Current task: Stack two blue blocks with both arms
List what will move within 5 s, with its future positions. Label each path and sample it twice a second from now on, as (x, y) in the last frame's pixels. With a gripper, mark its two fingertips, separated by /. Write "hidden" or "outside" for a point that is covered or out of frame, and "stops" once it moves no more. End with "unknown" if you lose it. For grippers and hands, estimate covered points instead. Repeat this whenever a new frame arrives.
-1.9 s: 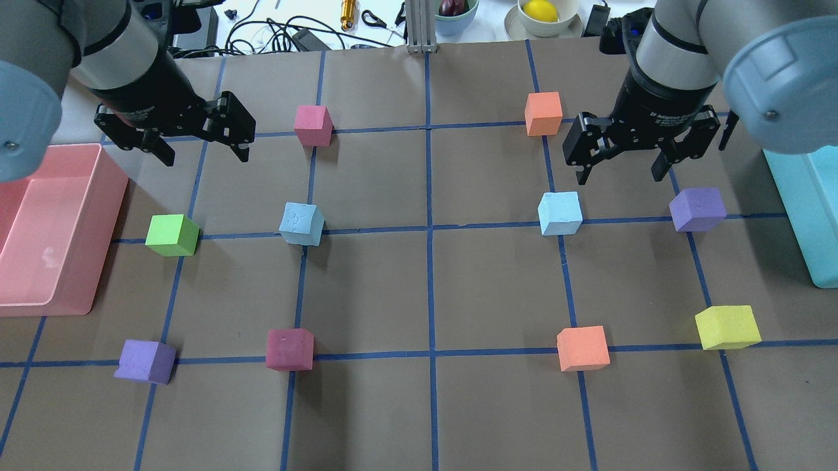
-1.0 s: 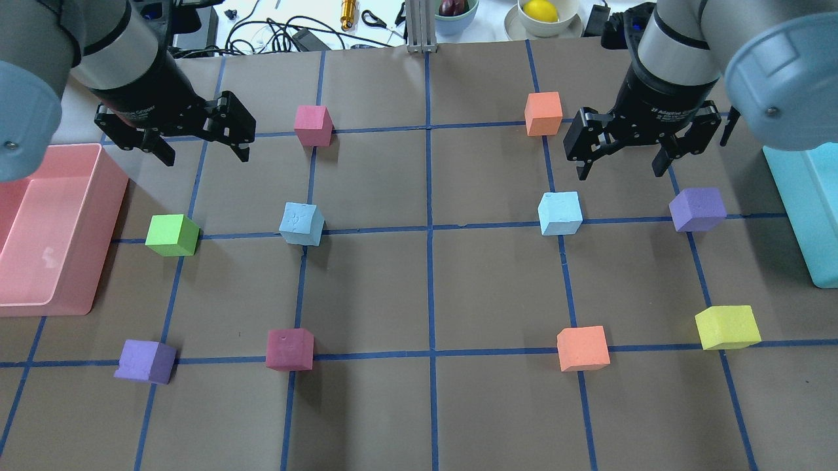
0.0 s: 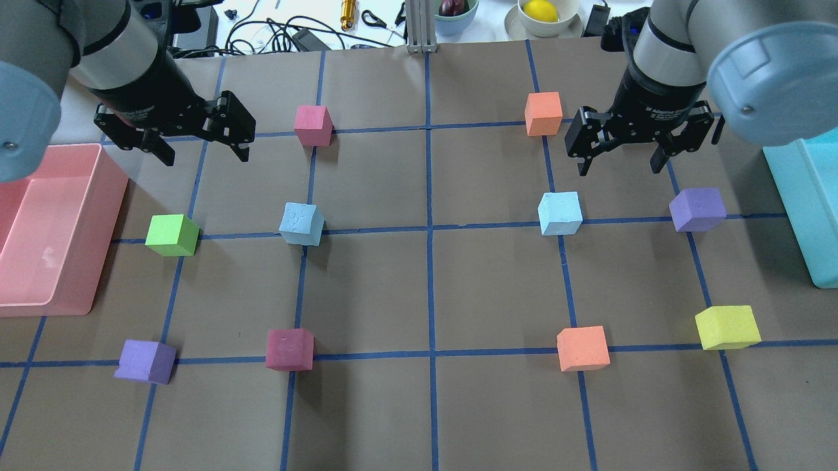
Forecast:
light blue block: (560, 213) (560, 213) (560, 213) (560, 213) (560, 213) (559, 212) (540, 221) (485, 265) (442, 293) (434, 302) (433, 306)
robot's left gripper: (176, 160)/(244, 156) (176, 160)/(244, 156) (176, 160)/(244, 156) (176, 160)/(244, 156) (177, 160)/(244, 156) (188, 169)/(253, 166) (228, 186)/(282, 184) (254, 200)/(303, 199) (273, 215)/(319, 215) (279, 230)/(324, 231) (281, 228)/(325, 228)
robot's right gripper: (584, 169)/(651, 167) (572, 155)/(631, 151) (554, 167)/(605, 164) (548, 202)/(596, 199) (538, 211)/(584, 208) (544, 210)/(574, 208) (533, 211)/(563, 209) (469, 260)/(501, 257) (424, 290)/(453, 289) (422, 306)/(450, 305) (420, 308)/(447, 307)

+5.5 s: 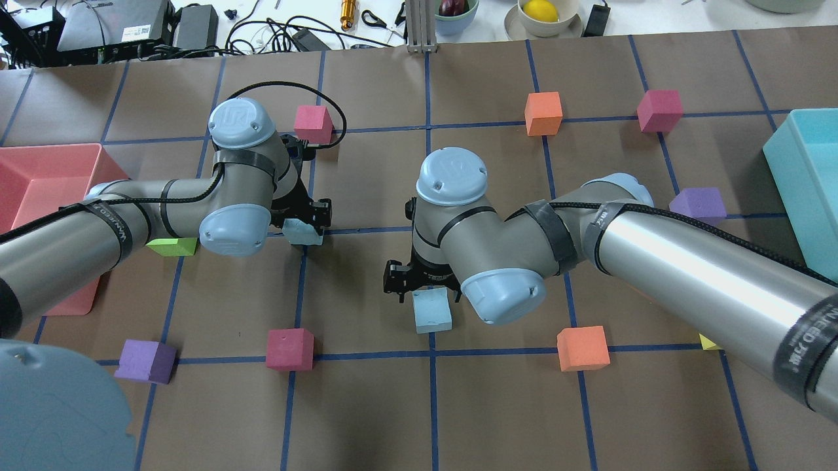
light blue block: (302, 224) (317, 218) (358, 231) (409, 258) (429, 283) (428, 295) stops
robot's left gripper: (285, 229)/(323, 230) (300, 222)/(327, 223) (344, 233)/(373, 233) (396, 265)/(425, 262) (418, 290)/(447, 286) (414, 303)/(443, 299) (414, 306)/(443, 302) (406, 303)/(459, 295) (362, 247)/(418, 241) (233, 162)/(294, 156) (187, 142)/(254, 138)
robot's right gripper: (405, 297)/(455, 297) (422, 248)/(477, 247) (501, 204)/(559, 199) (575, 183)/(639, 176) (583, 177)/(649, 170) (580, 175)/(645, 170) (587, 174)/(654, 172) (591, 175)/(659, 172) (594, 171)/(664, 169) stops

